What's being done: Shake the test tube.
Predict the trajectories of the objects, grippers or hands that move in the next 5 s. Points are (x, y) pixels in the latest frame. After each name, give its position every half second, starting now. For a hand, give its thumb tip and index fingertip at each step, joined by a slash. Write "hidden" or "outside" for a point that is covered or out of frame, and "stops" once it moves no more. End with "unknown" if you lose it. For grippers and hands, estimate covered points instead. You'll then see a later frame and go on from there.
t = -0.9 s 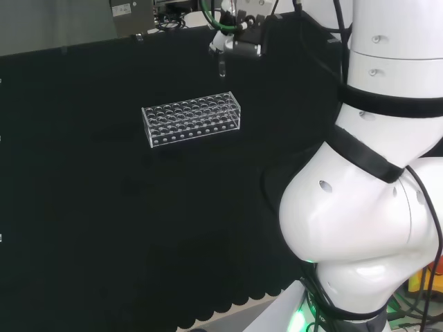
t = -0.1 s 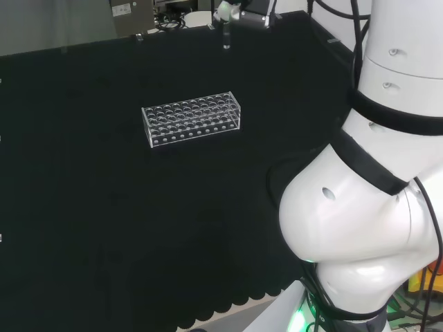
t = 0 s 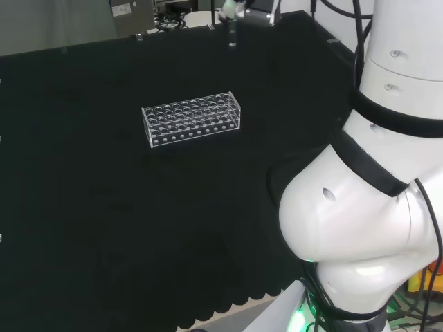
clear test tube: (232, 26) (283, 15) (326, 13) (316, 11) (268, 17) (210, 24) (221, 26) (277, 24) (322, 20) (307, 22) (256, 25)
robot hand: (230, 10)/(224, 16) (279, 3)/(274, 7) (318, 2)/(314, 7) (309, 1)/(304, 5) (263, 3)/(258, 8) (209, 7)/(203, 13) (220, 9)/(214, 14) (274, 7)/(269, 12) (315, 5)/(310, 10) (301, 5)/(296, 11) (253, 8)/(247, 14)

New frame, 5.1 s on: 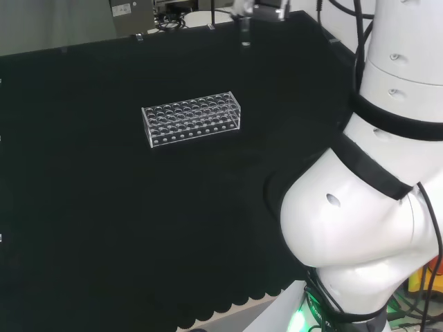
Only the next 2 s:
clear test tube: (245, 26) (216, 24) (256, 27) (308, 25) (321, 26)
robot hand: (242, 8)/(236, 15) (214, 8)/(208, 14) (252, 9)/(246, 14) (301, 6)/(297, 11) (313, 7)/(309, 12)

